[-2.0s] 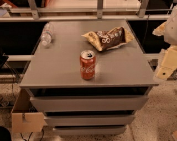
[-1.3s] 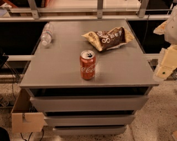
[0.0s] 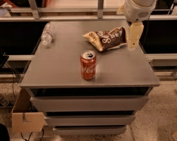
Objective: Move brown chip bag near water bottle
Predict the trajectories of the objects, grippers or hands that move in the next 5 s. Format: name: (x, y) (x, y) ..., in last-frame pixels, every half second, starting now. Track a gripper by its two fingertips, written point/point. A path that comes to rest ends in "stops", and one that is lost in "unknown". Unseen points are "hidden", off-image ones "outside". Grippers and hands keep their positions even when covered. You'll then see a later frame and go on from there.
brown chip bag: (108, 39) (108, 39) (108, 39) (108, 39) (108, 39) (108, 39) (108, 39) (108, 39) (108, 38) (107, 36) (111, 32)
robot gripper with yellow fingers: (131, 49)/(117, 13) (130, 48)/(116, 12) (129, 45)/(114, 8) (127, 42)/(109, 6) (124, 41)/(103, 9) (120, 42)/(97, 13) (116, 45)/(93, 18) (114, 47)/(95, 24) (112, 44)/(99, 28) (110, 38)/(105, 31) (112, 31)/(110, 27)

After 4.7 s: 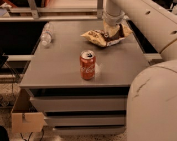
brown chip bag: (107, 36) (113, 30) (118, 24) (119, 21) (115, 18) (108, 15) (99, 12) (91, 11) (87, 11) (85, 11) (81, 12)
robot gripper with yellow fingers: (110, 37)/(106, 32) (114, 28)/(111, 24) (118, 20)/(116, 17) (118, 17)/(117, 13) (114, 14)/(112, 11) (106, 11)/(105, 8) (98, 8)/(97, 5) (89, 6)/(88, 3) (87, 6)/(86, 3) (83, 6)/(83, 4) (79, 6)/(78, 4)

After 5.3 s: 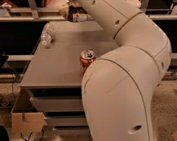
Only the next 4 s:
brown chip bag: (78, 13) (74, 14) (71, 16) (69, 18) (67, 20) (67, 23) (68, 34) stops
clear plastic water bottle: (47, 34) (47, 34) (47, 34) (47, 34) (47, 34) (47, 34) (42, 34) stops
robot gripper with yellow fingers: (76, 7)/(75, 5) (71, 9)/(71, 6) (68, 11)/(68, 8) (65, 13)/(65, 10) (62, 15)/(63, 12) (62, 18)/(63, 14) (64, 25)/(62, 13) (63, 32)/(60, 9) (63, 34)/(60, 8)

